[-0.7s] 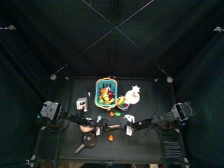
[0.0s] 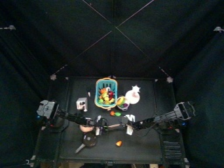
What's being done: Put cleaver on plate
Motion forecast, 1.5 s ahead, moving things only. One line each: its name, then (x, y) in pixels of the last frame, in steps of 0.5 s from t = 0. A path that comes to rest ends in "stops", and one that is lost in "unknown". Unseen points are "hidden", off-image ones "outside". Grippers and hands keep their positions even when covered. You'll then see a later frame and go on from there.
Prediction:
toy cleaver: (116, 125) (119, 121) (124, 119) (127, 119)
orange toy carrot tip: (119, 143) (121, 150) (126, 160) hidden
robot's left gripper: (108, 129) (108, 127) (103, 125) (103, 125)
robot's right gripper: (123, 124) (125, 122) (134, 123) (137, 123)

